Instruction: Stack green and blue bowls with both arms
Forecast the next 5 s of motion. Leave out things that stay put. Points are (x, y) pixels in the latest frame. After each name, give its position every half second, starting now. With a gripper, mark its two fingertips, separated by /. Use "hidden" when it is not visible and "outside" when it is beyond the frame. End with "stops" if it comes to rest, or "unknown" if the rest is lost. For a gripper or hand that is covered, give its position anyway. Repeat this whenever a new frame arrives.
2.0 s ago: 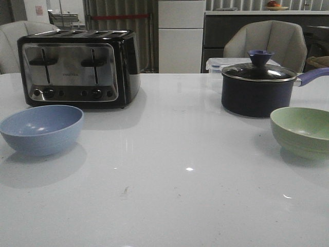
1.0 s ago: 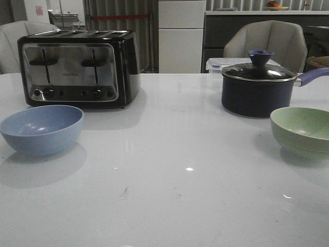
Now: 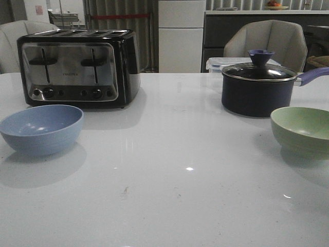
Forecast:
green bowl: (308, 133) (308, 133) (308, 133) (308, 132) (292, 127) (217, 116) (178, 130) (163, 162) stops
robot's right gripper: outside outside outside outside outside (251, 91)/(261, 91) (191, 151)/(202, 151) (184, 158)/(206, 157) (184, 101)/(209, 96) (297, 113)/(319, 102) outside

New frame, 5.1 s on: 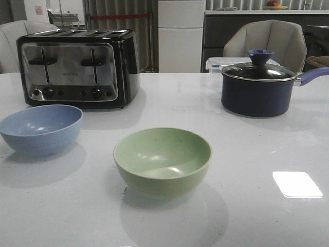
blue bowl: (42, 130) (42, 130) (42, 130) (93, 115) (145, 99) (164, 112) (162, 143) (162, 149) stops
robot's left gripper: outside outside/(21, 119) (4, 137)/(20, 138) (9, 90)/(16, 90) (90, 47)/(96, 46) (133, 120)/(139, 122) (128, 131)/(139, 135) (95, 18)/(114, 19) outside outside outside

